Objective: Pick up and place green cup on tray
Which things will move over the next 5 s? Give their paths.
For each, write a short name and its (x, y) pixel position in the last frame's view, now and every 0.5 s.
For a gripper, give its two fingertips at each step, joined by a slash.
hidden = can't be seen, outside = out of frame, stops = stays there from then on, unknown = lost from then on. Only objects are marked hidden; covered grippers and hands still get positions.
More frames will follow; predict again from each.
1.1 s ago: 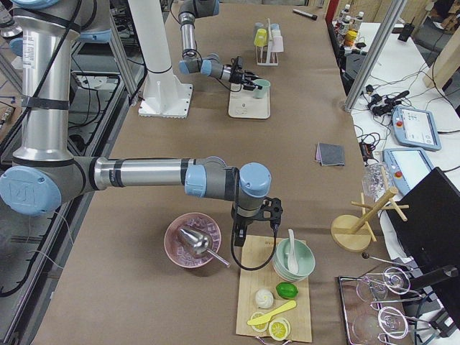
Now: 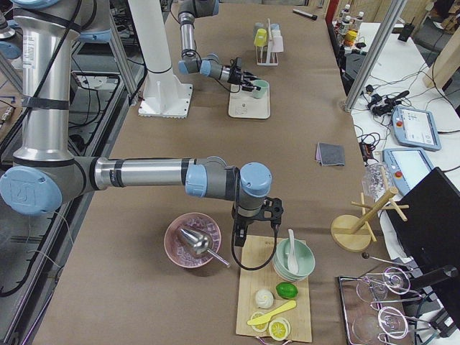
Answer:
robot's left gripper: (259, 83)/(259, 90) (257, 80)/(257, 91) (257, 76)/(257, 86) (258, 60)/(257, 68) (258, 41)/(257, 49) (263, 31)/(261, 38) (275, 13)/(273, 20) outside/(281, 4) outside/(276, 1) (266, 3)/(269, 7) (262, 8)/(264, 13)
robot's right gripper: (241, 217)/(239, 242) (242, 217)/(239, 242) (243, 217)/(240, 241) (243, 216)/(241, 241) (243, 216)/(241, 241) (243, 216)/(241, 241) (244, 215)/(242, 240) (245, 215)/(243, 240) (246, 215)/(245, 239) (250, 213)/(249, 237) (251, 211)/(250, 236)

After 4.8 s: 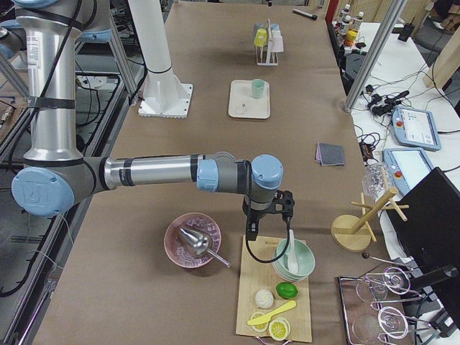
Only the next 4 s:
robot's left gripper: (264, 6)/(266, 10) (259, 10)/(262, 14) (262, 0)/(265, 4) outside outside (259, 1)/(261, 5) stops

